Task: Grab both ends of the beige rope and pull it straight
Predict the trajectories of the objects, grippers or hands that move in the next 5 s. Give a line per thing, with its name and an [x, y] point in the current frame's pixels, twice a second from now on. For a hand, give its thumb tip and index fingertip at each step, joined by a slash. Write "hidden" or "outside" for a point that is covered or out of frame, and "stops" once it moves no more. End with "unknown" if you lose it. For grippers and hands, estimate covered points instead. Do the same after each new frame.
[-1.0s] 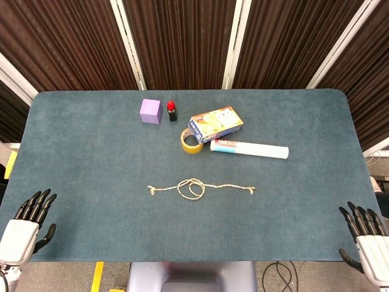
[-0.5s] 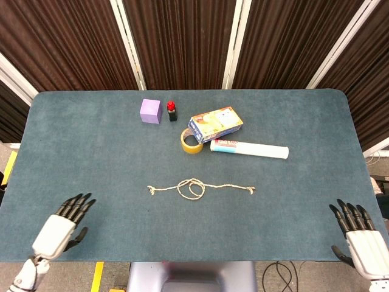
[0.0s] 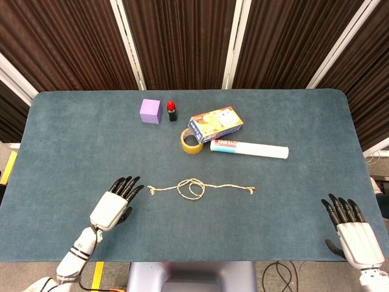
left robot hand: [131, 207]/[143, 186] [142, 198]/[148, 185] [150, 194]/[154, 184] [153, 193]/[157, 184] [152, 193]/[156, 186] [151, 194]/[154, 187] [148, 195]/[150, 187] [142, 194]/[145, 185] [138, 193]/[141, 184] stops
right robot hand: [326, 240]/[322, 200] [322, 242]/[316, 201] [322, 242]/[316, 203] [324, 241]/[320, 201] [325, 242]/[321, 201] [319, 237]/[313, 198] [299, 223]/[290, 189] [264, 201]/[258, 181] [252, 194]/[248, 181] stops

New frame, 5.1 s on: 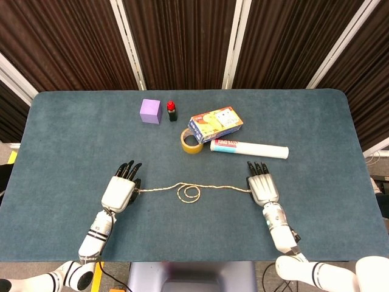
beige rope: [192, 190] [194, 190] [202, 190] [209, 185] [214, 186] [219, 184] [223, 186] stops
left robot hand: [137, 192]/[139, 184] [133, 190]/[134, 182] [121, 188]/[122, 181] [111, 187]/[113, 180] [106, 187]/[108, 179] [104, 188]/[106, 180] [106, 189]/[108, 181] [107, 191]/[112, 176] [96, 194]/[100, 166] [67, 209]/[63, 177] [46, 229]/[39, 197]
right robot hand: [251, 192]/[248, 182] [260, 188]/[257, 178] [285, 183]/[283, 172] [307, 182]/[307, 170] [321, 181]/[322, 169] [331, 183]/[333, 171] [336, 187]/[338, 174] [336, 190]/[338, 172] [341, 195]/[342, 166] [349, 215]/[353, 179] [357, 239]/[363, 201]

